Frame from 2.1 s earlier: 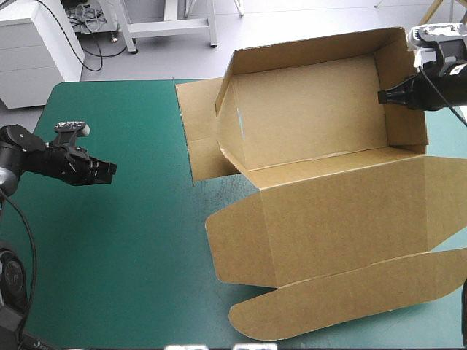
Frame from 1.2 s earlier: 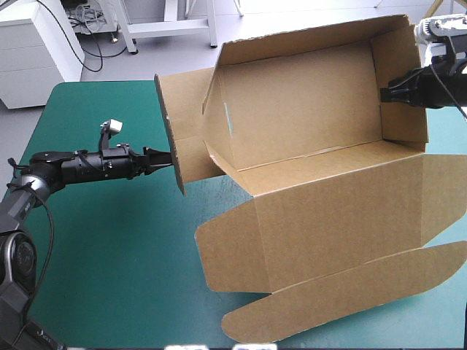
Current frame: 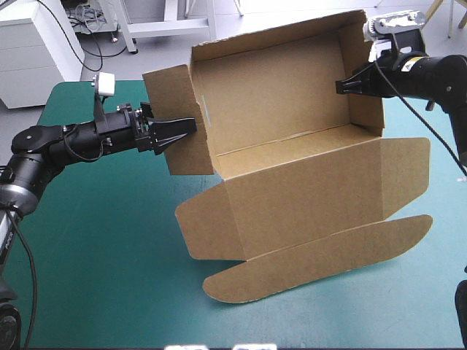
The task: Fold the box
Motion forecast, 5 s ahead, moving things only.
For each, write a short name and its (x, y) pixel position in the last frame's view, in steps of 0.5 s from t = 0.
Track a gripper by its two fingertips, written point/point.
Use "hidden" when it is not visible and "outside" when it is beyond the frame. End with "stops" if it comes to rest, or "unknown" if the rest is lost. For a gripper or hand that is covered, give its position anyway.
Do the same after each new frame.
brown cardboard box: (293, 157) (289, 145) (285, 133) (283, 121) (281, 119) (270, 154) (256, 197) (262, 221) (264, 225) (266, 228) (268, 232)
left gripper: (196, 125)/(188, 112) (214, 110)/(199, 91) (227, 95)/(210, 74) (232, 84)/(222, 65) (229, 84)/(214, 66) (224, 105)/(205, 95) (214, 131)/(197, 126) (221, 149)/(204, 145) (212, 144)/(199, 136) (202, 139)/(194, 128) (189, 140)/(186, 125)
right gripper: (336, 87)/(355, 77) (332, 78)/(351, 66) (328, 69)/(349, 55) (326, 61)/(349, 46) (325, 63)/(349, 48) (313, 87)/(333, 79) (296, 114)/(314, 113) (291, 130)/(314, 143) (294, 124)/(312, 136) (297, 118)/(311, 130) (299, 114)/(309, 125)

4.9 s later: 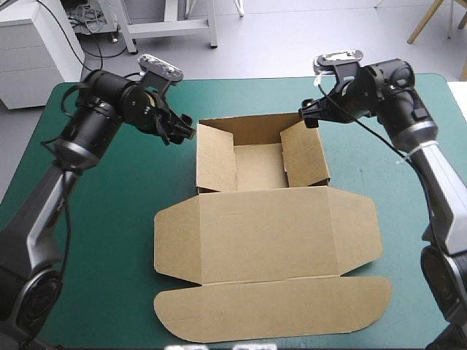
brown cardboard box: (268, 232) (268, 232) (268, 232) (268, 232) (297, 213) (326, 194) (355, 175) (376, 180) (391, 181) stops
left gripper: (193, 134)/(190, 120) (162, 180)/(153, 159) (131, 225)/(115, 198) (100, 271)/(77, 236) (97, 272)/(74, 237) (95, 273)/(72, 238) (92, 275)/(69, 238) (92, 275)/(69, 238) (93, 274)/(69, 238) (93, 273)/(69, 238) (95, 278)/(71, 240)
right gripper: (300, 113)/(309, 124) (296, 120)/(305, 132) (292, 128)/(302, 140) (288, 135)/(298, 147) (323, 123)/(337, 135) (358, 111)/(377, 122) (393, 99)/(416, 109) (430, 103)/(442, 117) (452, 106)/(453, 120) (452, 92)/(464, 98) (377, 108)/(399, 102)

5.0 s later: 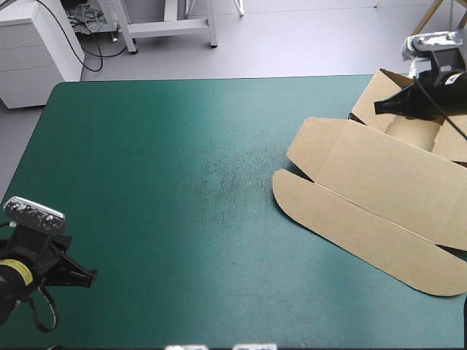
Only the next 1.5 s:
left gripper: (95, 278)/(71, 240) (88, 320)/(68, 277) (95, 332)/(77, 289) (100, 334)/(82, 292)
right gripper: (375, 108)/(398, 102) (369, 214)/(387, 190) (368, 289)/(385, 249) (365, 311)/(382, 269)

